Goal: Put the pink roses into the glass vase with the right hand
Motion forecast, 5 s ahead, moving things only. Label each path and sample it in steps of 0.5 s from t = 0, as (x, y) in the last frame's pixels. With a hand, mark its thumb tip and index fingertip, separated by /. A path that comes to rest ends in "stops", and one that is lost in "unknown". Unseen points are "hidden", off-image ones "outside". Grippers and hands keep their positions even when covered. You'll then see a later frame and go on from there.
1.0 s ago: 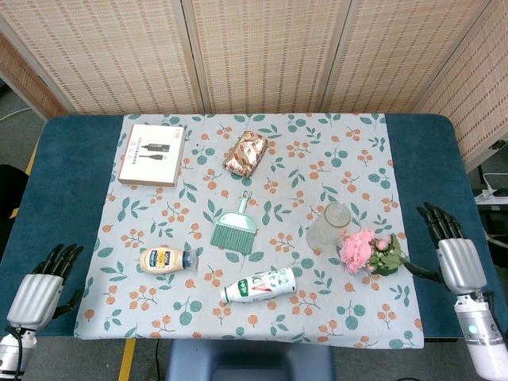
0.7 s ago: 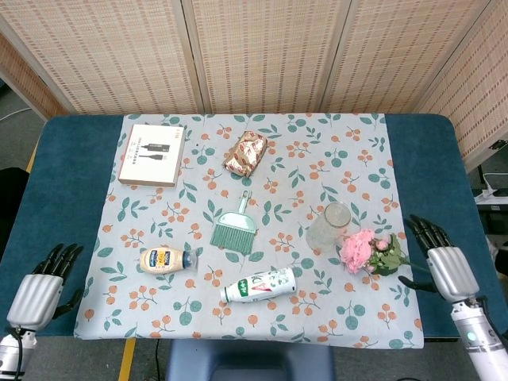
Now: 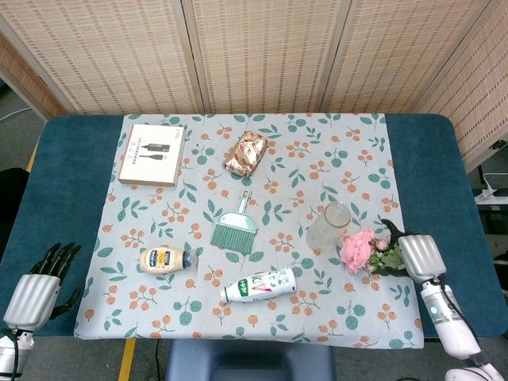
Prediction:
pink rose bouquet: (375, 254) (375, 257) (379, 256) (381, 256) (398, 259) (395, 241) (363, 220) (354, 212) (355, 211) (350, 208) (339, 205)
right robot hand: (381, 270)/(383, 221) (373, 272)/(368, 239) (377, 272)/(375, 239) (382, 271)/(380, 239) (407, 270)/(401, 237) (407, 247)/(399, 213) (373, 227)/(365, 188) (362, 219)/(356, 182) (362, 219)/(357, 183) (356, 220)/(356, 180) (348, 224)/(356, 171)

